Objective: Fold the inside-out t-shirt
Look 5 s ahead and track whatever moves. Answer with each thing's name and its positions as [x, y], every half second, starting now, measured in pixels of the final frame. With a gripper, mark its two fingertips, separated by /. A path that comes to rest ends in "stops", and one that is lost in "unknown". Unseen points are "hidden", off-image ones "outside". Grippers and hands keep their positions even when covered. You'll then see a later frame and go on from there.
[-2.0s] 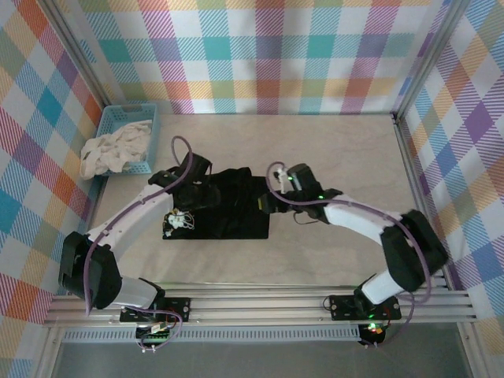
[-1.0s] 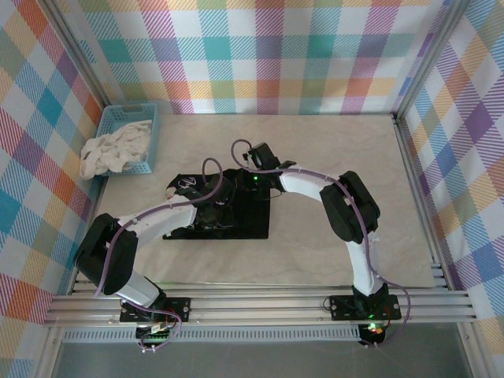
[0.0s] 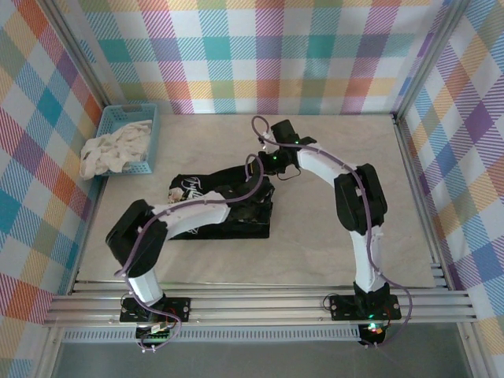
black floral-print t-shirt: [223, 204] [228, 206] [228, 206] [231, 208] [233, 208] [233, 209] [254, 216] [254, 216] [254, 216] [254, 216] [249, 179]
robot's left gripper: [265, 216]/[265, 216] [268, 216]/[280, 219] [192, 197]/[205, 190] [209, 235]/[223, 231] [220, 186]/[232, 180] [209, 211]/[222, 206] [211, 201]/[225, 195] [207, 189]/[225, 183] [216, 187]/[228, 184] [225, 185]/[225, 185] [221, 177]/[221, 176]
robot's right gripper: [253, 170]/[256, 171] [271, 174]/[279, 175] [254, 213]/[262, 213] [263, 206]/[272, 207] [264, 178]/[274, 178] [253, 205]/[263, 205] [269, 181]/[283, 180] [265, 172]/[283, 172] [261, 178]/[273, 177] [264, 178]/[268, 179] [269, 165]/[270, 165]

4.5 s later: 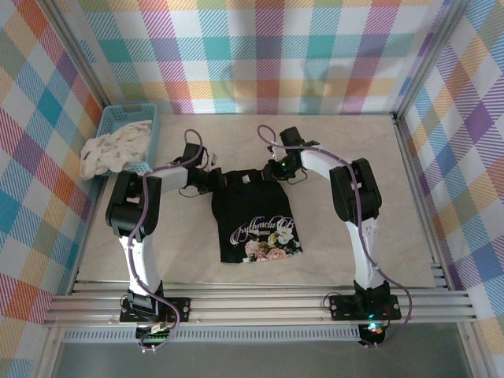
black floral-print t-shirt: [254, 216] [249, 179] [243, 143] [242, 127] [256, 194] [257, 206] [257, 206] [250, 207] [296, 198] [342, 188] [378, 180]
robot's left gripper: [225, 185]/[225, 185] [221, 177]/[221, 177] [216, 128]/[217, 128] [215, 131]/[215, 131] [234, 202]/[234, 202] [222, 200]/[228, 198] [204, 193]/[220, 189] [199, 201]/[216, 197] [195, 199]/[212, 195] [198, 202]/[215, 199] [182, 191]/[206, 185]
robot's right gripper: [264, 178]/[268, 178] [269, 165]/[270, 165] [268, 120]/[269, 120] [274, 121]/[275, 121] [285, 182]/[286, 182] [275, 181]/[281, 183] [278, 188]/[293, 191] [277, 199]/[277, 199] [356, 178]/[357, 178] [400, 170]/[413, 166] [358, 160]/[388, 159]

